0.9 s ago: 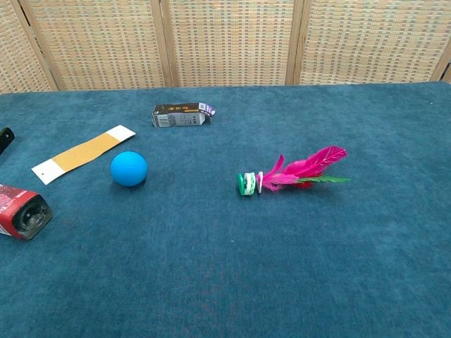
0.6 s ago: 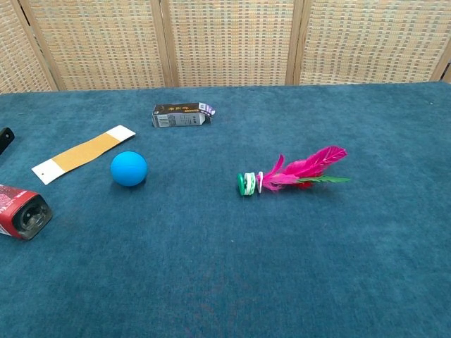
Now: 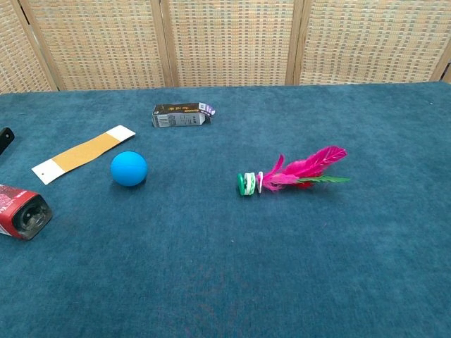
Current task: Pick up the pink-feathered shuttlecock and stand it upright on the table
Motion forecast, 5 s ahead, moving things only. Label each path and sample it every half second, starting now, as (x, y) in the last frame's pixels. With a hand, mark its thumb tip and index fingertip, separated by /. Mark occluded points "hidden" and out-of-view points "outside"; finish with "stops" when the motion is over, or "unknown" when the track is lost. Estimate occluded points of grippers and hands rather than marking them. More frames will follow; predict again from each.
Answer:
pink-feathered shuttlecock: (292, 173) (292, 173) (292, 173) (292, 173) (292, 173) (292, 173) (292, 173) (294, 171) (302, 163) (333, 138) (359, 136)
five-fingered robot hand: outside (421, 154)/(404, 115) (362, 169)/(353, 144) (342, 165)/(335, 146) (335, 161)/(330, 149) (337, 159)/(332, 150) (335, 160)/(333, 153) (332, 158)/(331, 152) (337, 144)/(335, 139) (356, 104)/(354, 98) (376, 107)/(373, 102)

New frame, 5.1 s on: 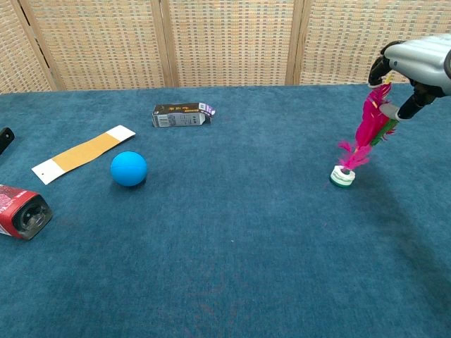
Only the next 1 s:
five-fingered robot hand: (381, 108)/(376, 102) (383, 104)/(378, 99) (445, 94)/(411, 23)

